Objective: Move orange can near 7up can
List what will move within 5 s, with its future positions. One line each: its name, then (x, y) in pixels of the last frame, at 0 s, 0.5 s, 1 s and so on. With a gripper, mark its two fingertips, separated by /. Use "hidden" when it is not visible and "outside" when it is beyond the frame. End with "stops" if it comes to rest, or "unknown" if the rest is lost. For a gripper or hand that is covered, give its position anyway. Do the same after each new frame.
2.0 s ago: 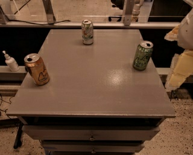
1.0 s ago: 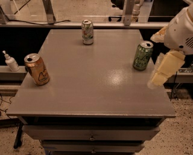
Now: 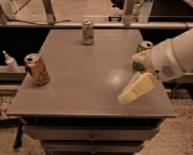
orange can: (37, 69) (37, 69) (37, 69) (37, 69) (37, 69) (37, 69) (37, 69) (37, 69) (39, 66) (46, 59) (58, 51)
robot gripper: (120, 100)/(132, 57) (90, 104)/(108, 63) (85, 102)/(104, 61) (72, 99)/(93, 59) (53, 94)/(75, 56) (38, 89)/(61, 54) (28, 88)/(52, 54) (25, 78)/(41, 59) (28, 72)/(41, 57) (36, 66)/(49, 50) (48, 56)/(60, 41)

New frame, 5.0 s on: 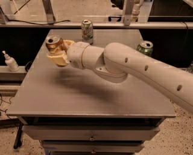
orange can: (58, 51) (58, 50) (67, 46) (78, 41) (87, 36) (93, 33) (94, 33) (93, 34) (95, 35) (95, 37) (95, 38)
robot gripper: (48, 56)/(60, 41) (48, 56)/(61, 41) (58, 51)/(70, 38) (69, 44)/(81, 34) (79, 38)/(90, 28) (85, 35)/(97, 27) (85, 35)/(97, 28) (85, 35)/(97, 29) (86, 36)/(98, 29) (80, 42)/(105, 29) (81, 44)/(110, 27)

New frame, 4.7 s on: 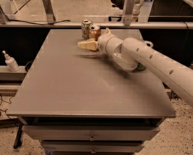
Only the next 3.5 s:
robot gripper: (78, 44)/(107, 28) (82, 44)/(112, 27) (89, 43)/(120, 23) (95, 42)/(128, 19) (98, 40)/(132, 13) (100, 38)/(134, 7) (106, 40)/(138, 3) (110, 41)/(141, 2)

